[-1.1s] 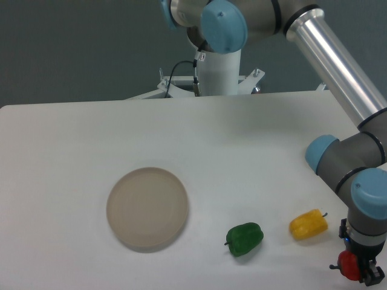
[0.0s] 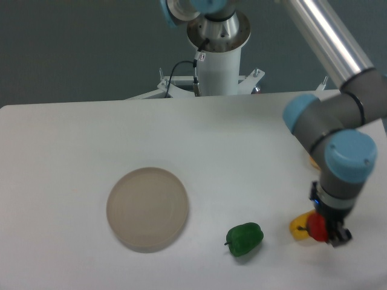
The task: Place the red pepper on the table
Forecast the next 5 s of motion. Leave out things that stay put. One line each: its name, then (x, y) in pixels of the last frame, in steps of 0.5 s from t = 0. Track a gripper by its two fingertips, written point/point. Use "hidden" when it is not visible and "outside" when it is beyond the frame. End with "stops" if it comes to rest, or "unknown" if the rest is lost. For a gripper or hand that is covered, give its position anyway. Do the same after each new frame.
red pepper: (321, 227) (284, 200) (250, 178) (228, 176) (224, 178) (226, 180) (229, 182) stops
gripper: (332, 241)/(321, 217) (286, 199)/(277, 177) (258, 187)/(248, 168) (233, 185)/(222, 167) (230, 187)/(220, 169) (232, 191)/(224, 172) (235, 192)/(226, 173) (236, 192)/(227, 173) (238, 192)/(228, 172) (240, 194)/(228, 170) (253, 196)/(238, 169)

